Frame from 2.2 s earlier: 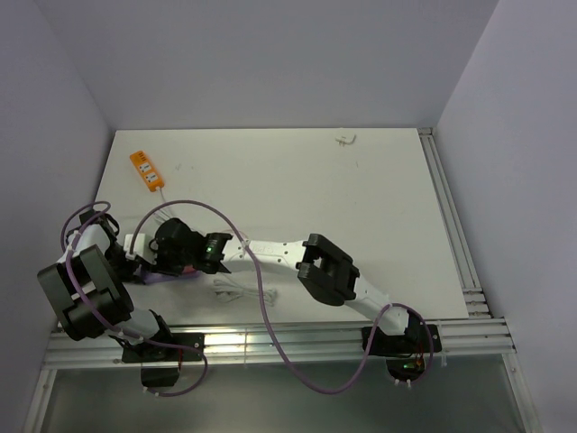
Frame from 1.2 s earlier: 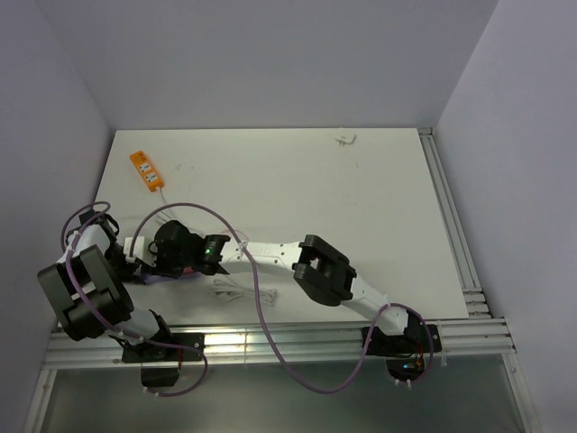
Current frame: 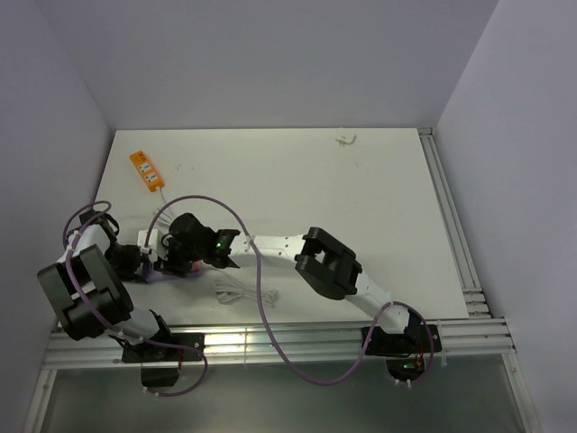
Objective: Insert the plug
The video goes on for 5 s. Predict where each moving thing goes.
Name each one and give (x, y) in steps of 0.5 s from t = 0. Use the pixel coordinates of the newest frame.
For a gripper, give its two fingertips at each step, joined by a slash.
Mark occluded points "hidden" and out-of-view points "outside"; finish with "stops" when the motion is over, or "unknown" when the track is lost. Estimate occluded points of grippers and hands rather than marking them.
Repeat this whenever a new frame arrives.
robot's right gripper: (164, 272)/(166, 259) (164, 275)/(167, 250) (171, 268)/(172, 248) (183, 261)/(184, 248) (184, 267)/(185, 251) (177, 270)/(178, 256) (180, 273)/(181, 263) stops

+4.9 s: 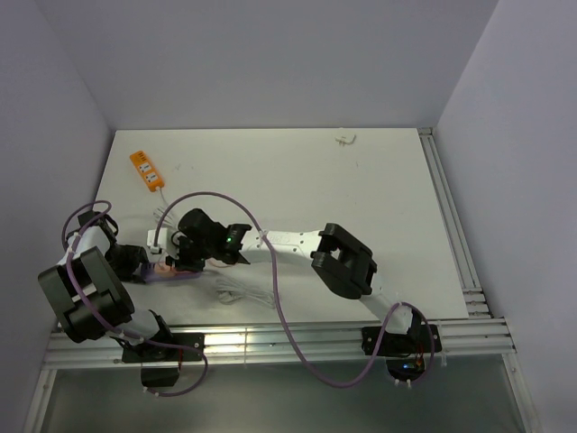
robot's left gripper: (143, 281)/(148, 265) (142, 281)/(147, 265) (142, 284)/(147, 263) (129, 283)/(136, 253) (110, 270)/(118, 237) (122, 220)/(140, 195) (168, 190)/(191, 179) (211, 181)/(233, 175) (214, 180)/(236, 175) (217, 185)/(240, 181) (222, 191)/(246, 190)
robot's right gripper: (177, 271)/(177, 266) (176, 271)/(176, 265) (182, 283)/(183, 267) (176, 281)/(180, 250) (200, 237)/(216, 213) (292, 137)/(319, 144) (327, 124)/(351, 133) (335, 116)/(356, 119) (351, 124)/(351, 124) (348, 122)/(348, 122) (345, 133)/(345, 133)

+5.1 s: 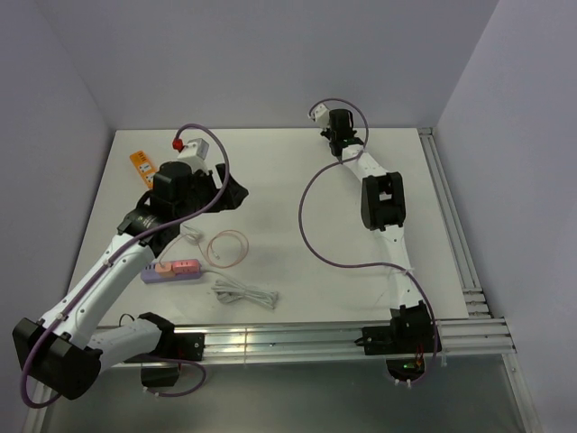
white plug adapter: hidden hidden hidden hidden (336, 165) (336, 165) (336, 165) (336, 165) (336, 166) (335, 172) (332, 186)
robot's left gripper: (222, 192)/(246, 191) (219, 193)/(244, 192) (218, 194)/(242, 193) (216, 193)/(239, 192) (204, 198)/(228, 192) (196, 199)/(221, 192) (198, 203)/(223, 197) (199, 204)/(224, 199) (198, 205)/(224, 199) (201, 205)/(226, 201) (203, 207)/(227, 204)
robot's right gripper: (345, 134)/(345, 134) (340, 142)/(340, 142) (336, 154)/(336, 154) (330, 154)/(330, 154) (317, 121)/(338, 131) (324, 148)/(342, 161) (324, 152)/(343, 163) (326, 156)/(345, 165) (334, 158)/(351, 168) (333, 163)/(348, 172) (326, 183)/(345, 192)

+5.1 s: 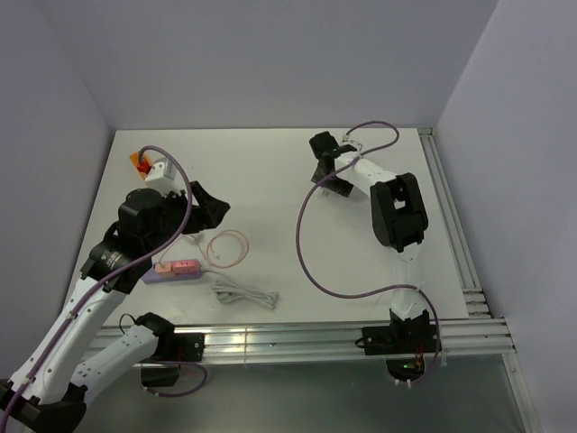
white plug adapter: (331, 189) (331, 189) (331, 189) (331, 189) (331, 189) (329, 189) (291, 178) (255, 193) (251, 199) (246, 199) (236, 198)
robot's left gripper: (203, 208)/(227, 204) (203, 208)/(227, 204) (203, 208)/(227, 204) (203, 208)/(228, 205) (203, 208)/(228, 205) (213, 210)/(233, 208) (231, 209)/(247, 208) (234, 198)/(247, 196) (236, 198)/(244, 196) (239, 197)/(242, 196) (228, 202)/(231, 202)
robot's right gripper: (325, 185)/(345, 194) (319, 171)/(340, 179) (319, 175)/(342, 183) (323, 179)/(345, 188) (326, 181)/(344, 189) (323, 182)/(341, 190) (274, 162)/(294, 171) (243, 181)/(263, 188) (235, 187)/(257, 193) (235, 187)/(258, 192) (270, 178)/(287, 179)

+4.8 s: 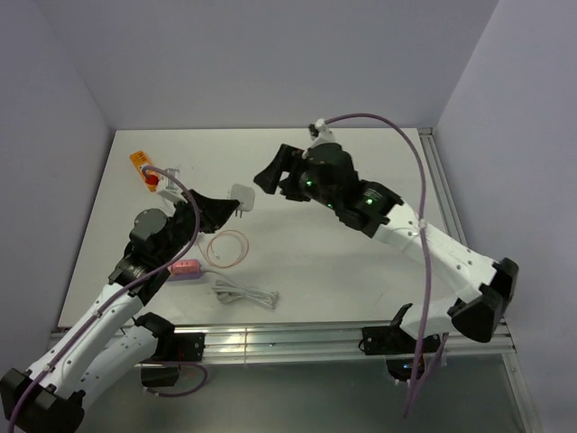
white plug adapter: (242, 198) (230, 198) (230, 199) (230, 199) (229, 198) (237, 200) (246, 223) (246, 242) (237, 252) (238, 265) (237, 271)
robot's left gripper: (233, 201)/(236, 200) (222, 201)/(224, 202) (222, 203)/(223, 204) (223, 203)/(223, 204) (223, 203)/(223, 204) (217, 204)/(226, 210) (211, 203)/(226, 219) (233, 224)/(243, 242) (239, 231)/(245, 242) (232, 248)/(238, 257) (233, 256)/(238, 264)
robot's right gripper: (256, 178)/(279, 183) (261, 213)/(271, 208) (249, 216)/(251, 209) (242, 214)/(243, 208) (234, 209)/(235, 207) (240, 211)/(241, 208) (255, 231)/(255, 228) (256, 251)/(255, 247) (247, 252)/(245, 248) (252, 268)/(251, 265) (249, 272)/(248, 268)

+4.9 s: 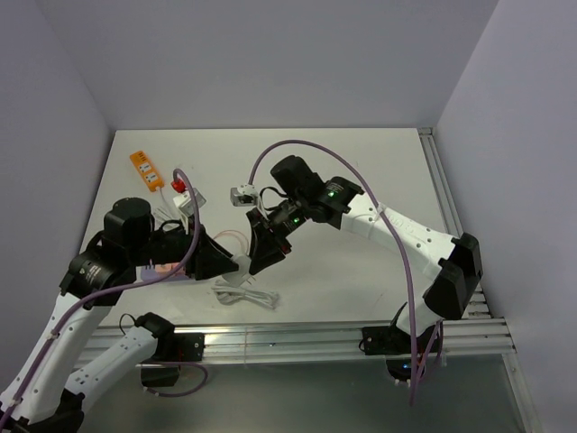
white plug adapter: (237, 271) (236, 270) (235, 269) (231, 258) hidden (138, 194) hidden (133, 164) (136, 166) (140, 168) (144, 169)
robot's left gripper: (233, 256)/(238, 265) (235, 257)/(238, 263) (235, 257)/(238, 262) (233, 252)/(235, 254) (175, 215)/(180, 214) (129, 185)/(133, 183) (126, 164)/(129, 162) (127, 163)/(130, 161) (130, 163)/(134, 161) (133, 164)/(137, 163) (138, 166)/(141, 164)
robot's right gripper: (249, 272)/(248, 268) (249, 271)/(247, 268) (246, 269)/(245, 266) (244, 261)/(241, 252) (234, 184)/(243, 179) (209, 192)/(220, 189) (202, 189)/(212, 186) (219, 185)/(228, 183) (231, 190)/(239, 189) stops

